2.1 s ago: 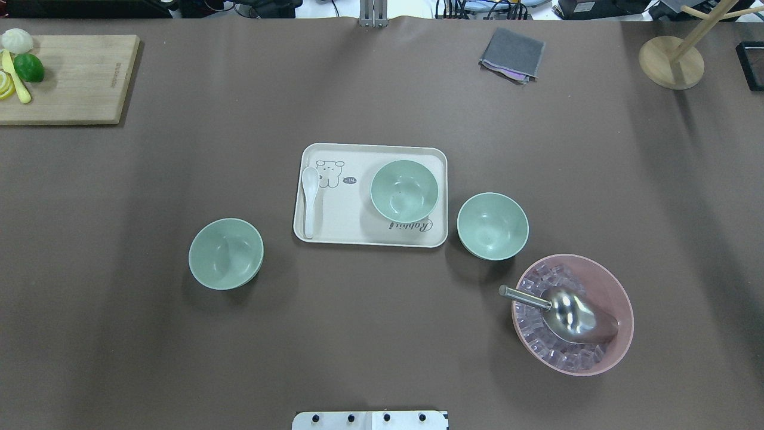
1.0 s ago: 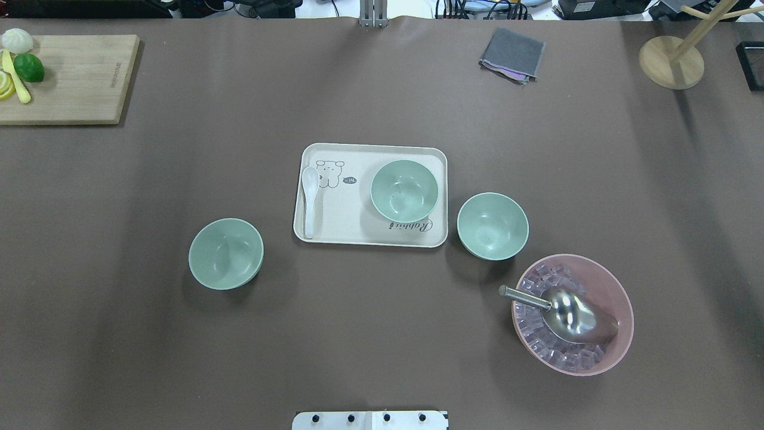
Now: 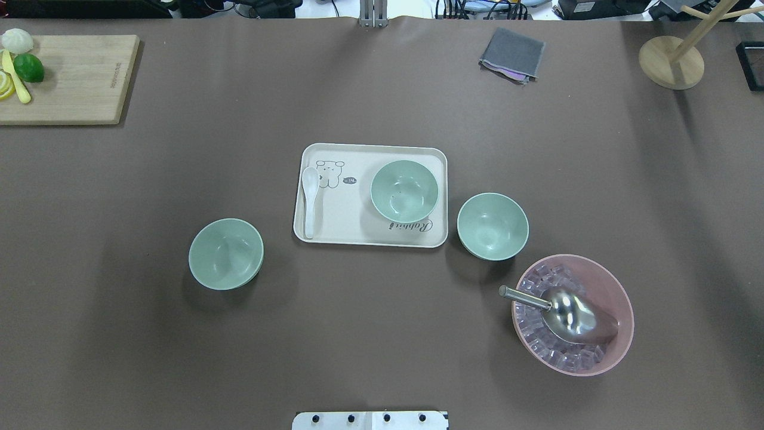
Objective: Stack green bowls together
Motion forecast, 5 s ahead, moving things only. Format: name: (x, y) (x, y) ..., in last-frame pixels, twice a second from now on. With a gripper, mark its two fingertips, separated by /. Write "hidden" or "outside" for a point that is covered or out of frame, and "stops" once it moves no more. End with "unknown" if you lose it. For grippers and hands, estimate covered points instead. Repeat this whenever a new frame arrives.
green bowl: (226, 253) (226, 253) (226, 253) (226, 253) (226, 256) (220, 250) (241, 219) (283, 184) (316, 163) (323, 159) (328, 159)
robot's left gripper: outside (66, 165)/(107, 159) (154, 223)/(195, 218) (178, 255)/(218, 252) (188, 263)/(215, 262) (190, 256)/(192, 255) (210, 225)/(211, 225) (261, 196)/(263, 195) (289, 181)/(291, 180) (291, 180)/(293, 179) (299, 179)/(301, 178)
robot's right gripper: outside outside (742, 156)/outside (728, 154)/outside (697, 152)/(744, 155) (671, 157)/(716, 158) (612, 161)/(656, 158) (535, 177)/(569, 165) (508, 194)/(535, 178) (497, 201)/(524, 185) (497, 207)/(503, 204)

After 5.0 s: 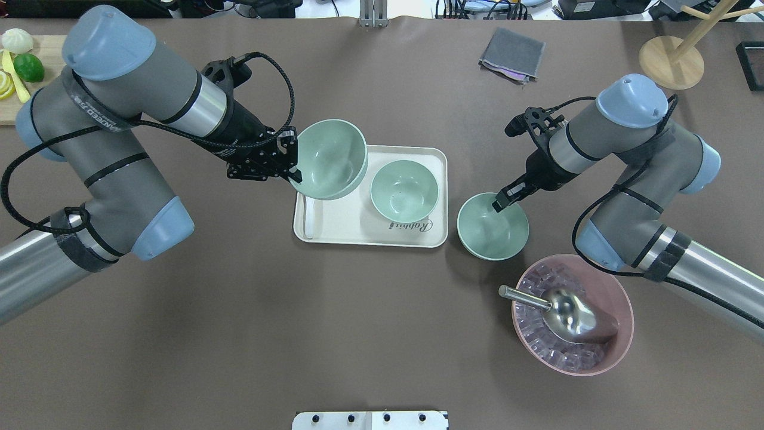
green bowl: (328, 159) (343, 161) (378, 171) (398, 171) (400, 176) (403, 188) stops
green bowl: (492, 226) (491, 191) (514, 152) (525, 128) (526, 117) (523, 113) (510, 100) (486, 85) (457, 94) (410, 129) (422, 152)
robot's left gripper: (299, 179)/(301, 178) (311, 181)/(312, 180) (348, 188)/(350, 187) (367, 188)/(369, 187) (370, 189)/(372, 189) (362, 185)/(383, 176) (338, 160)/(376, 141) (260, 120)/(300, 98) (219, 110)/(258, 89) (213, 106)/(253, 84) (213, 107)/(253, 85)
robot's right gripper: (497, 207)/(503, 204) (510, 183)/(511, 182) (534, 147)/(535, 146) (546, 124)/(547, 124) (546, 115)/(547, 115) (546, 112)/(547, 112) (533, 102)/(534, 102) (511, 89)/(512, 90) (468, 109)/(469, 109) (436, 145)/(438, 146) (448, 169)/(449, 170)

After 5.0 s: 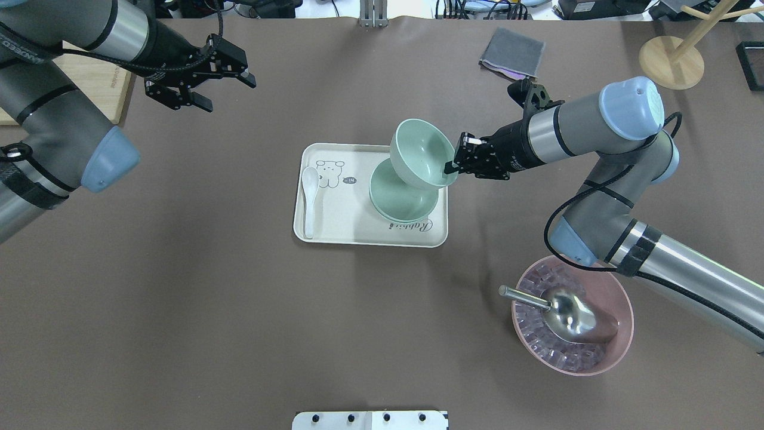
green bowl: (423, 153) (420, 161) (419, 169) (415, 176) (410, 183) stops
robot's left gripper: (213, 107)/(253, 85) (213, 106)/(252, 83) (212, 105)/(251, 83) (212, 105)/(251, 83) (211, 105)/(250, 83) (207, 100)/(246, 78) (120, 56)/(160, 37) outside/(5, 14) outside outside outside
robot's right gripper: (448, 170)/(449, 171) (444, 176)/(446, 177) (442, 182)/(443, 183) (439, 185)/(441, 186) (440, 169)/(461, 181) (454, 138)/(484, 158) (521, 68)/(553, 90) (633, 58)/(676, 63) outside outside outside

